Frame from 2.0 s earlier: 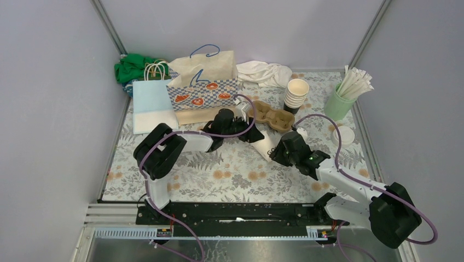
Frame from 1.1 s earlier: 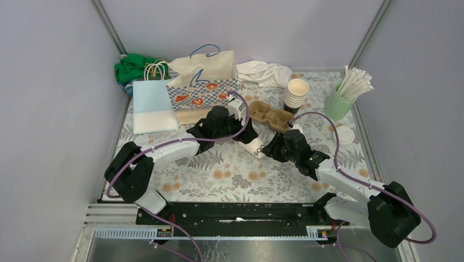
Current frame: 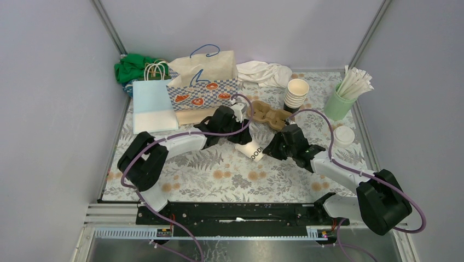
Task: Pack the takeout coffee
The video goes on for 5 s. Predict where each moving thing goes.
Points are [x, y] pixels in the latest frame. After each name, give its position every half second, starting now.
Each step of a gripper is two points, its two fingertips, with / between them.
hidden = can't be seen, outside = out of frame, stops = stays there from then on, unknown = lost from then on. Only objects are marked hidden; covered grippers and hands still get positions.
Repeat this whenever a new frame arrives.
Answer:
white lidded coffee cup: [250, 148] [254, 151] [258, 154] stops
robot's left gripper: [243, 136]/[252, 139] [253, 137]/[260, 141] [262, 147]/[269, 152] [263, 150]/[271, 155] [261, 137]/[271, 144] [232, 125]/[248, 131] [210, 119]/[229, 123] [192, 114]/[214, 115] [206, 127]/[223, 128] [216, 137]/[230, 136] [228, 146]/[238, 145]
robot's right gripper: [263, 151]/[265, 152] [266, 155]/[268, 156] [268, 160]/[270, 161] [275, 158]/[278, 159] [276, 146]/[285, 148] [267, 137]/[287, 139] [251, 141]/[272, 140] [250, 148]/[272, 146] [249, 150]/[271, 148] stops

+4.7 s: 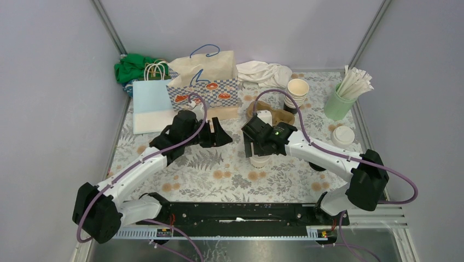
robot's left gripper: [221, 140]/[232, 139] [235, 148]/[242, 146] [243, 149]/[247, 148] [246, 150]/[250, 149] [246, 151]/[250, 150] [243, 150]/[248, 149] [248, 157]/[251, 157] [248, 158]/[251, 157] [249, 157]/[252, 156] stops
robot's right gripper: [251, 152]/[270, 150] [250, 152]/[270, 149] [250, 152]/[270, 149] [250, 152]/[270, 149] [250, 153]/[271, 149] [254, 148]/[274, 146] [261, 147]/[277, 147] [258, 152]/[274, 152] stops

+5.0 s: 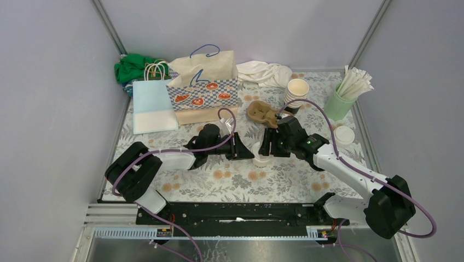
robot's left gripper: [253, 156]/[254, 156] [253, 156]/[255, 155] [254, 154]/[256, 154] [252, 146]/[257, 146] [250, 142]/[256, 142] [242, 133]/[250, 134] [213, 120]/[232, 123] [175, 101]/[197, 99] [161, 85]/[175, 81] [166, 81]/[183, 78] [174, 76]/[176, 76]
robot's right gripper: [259, 152]/[272, 153] [259, 151]/[272, 152] [260, 150]/[273, 151] [262, 149]/[277, 151] [265, 150]/[282, 152] [266, 142]/[285, 144] [275, 134]/[297, 138] [269, 137]/[285, 140] [269, 143]/[285, 144] [271, 143]/[288, 142] [267, 140]/[288, 140]

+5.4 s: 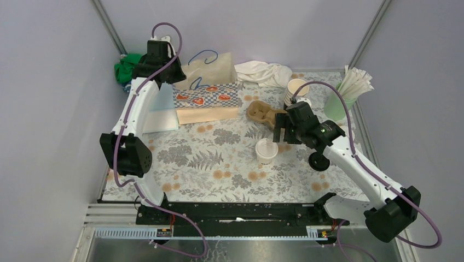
white lidded coffee cup: [266, 151] [266, 151] [266, 151] [266, 151] [266, 151] [266, 151] [266, 151] [266, 149] [265, 146] [262, 138] [254, 129]
robot's left gripper: [185, 77]/[185, 77] [186, 83]/[186, 83] [174, 85]/[189, 80] [203, 97]/[225, 100] [246, 135]/[266, 145] [246, 162]/[265, 172] [251, 162]/[269, 171] [251, 159]/[268, 166] [250, 155]/[268, 161] [251, 147]/[270, 152] [231, 136]/[249, 137]
robot's right gripper: [275, 136]/[296, 137] [268, 145]/[289, 144] [269, 141]/[291, 141] [288, 133]/[310, 138] [298, 121]/[320, 129] [298, 111]/[318, 121] [303, 100]/[316, 109] [303, 92]/[313, 99] [304, 90]/[314, 98] [306, 89]/[314, 96] [306, 86]/[312, 92]

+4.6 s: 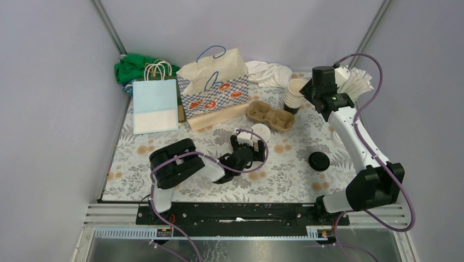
white lidded coffee cup: [260, 135] [251, 127] [247, 123] stops
stack of paper cups: [295, 96] [295, 96] [295, 96] [294, 95] [298, 98] [300, 101] [303, 104] stops
robot's left gripper: [246, 143]/[264, 146] [227, 135]/[246, 137] [226, 138]/[245, 141] [236, 117]/[257, 121] [254, 104]/[270, 108] [275, 98]/[286, 100] [284, 93]/[292, 94] [288, 100]/[294, 99] [290, 95]/[295, 94] [289, 101]/[294, 99] [290, 101]/[297, 98]
robot's right gripper: [306, 89]/[314, 96] [305, 85]/[311, 90] [305, 86]/[311, 90] [307, 90]/[307, 90] [308, 90]/[308, 90] [312, 94]/[312, 94] [315, 100]/[318, 103] [317, 101]/[323, 107] [314, 101]/[318, 106] [311, 102]/[315, 106] [311, 103]/[311, 103]

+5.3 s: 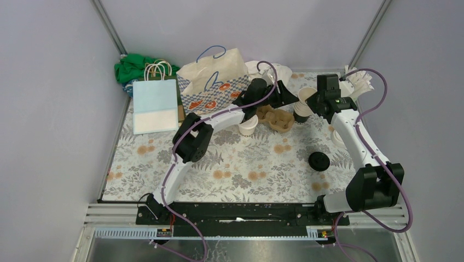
stack of paper cups: [304, 104] [305, 104] [305, 104] [305, 104] [307, 102] [308, 104] [310, 107] [315, 110] [314, 110] [311, 111] [309, 111]
robot's right gripper: [310, 103]/[310, 103] [310, 103]/[310, 103] [310, 95]/[315, 101] [312, 98]/[316, 104] [314, 102]/[314, 102] [315, 102]/[315, 102] [322, 107]/[322, 107] [325, 111]/[325, 111] [324, 111]/[324, 111] [321, 110]/[321, 110] [319, 110]/[319, 110]

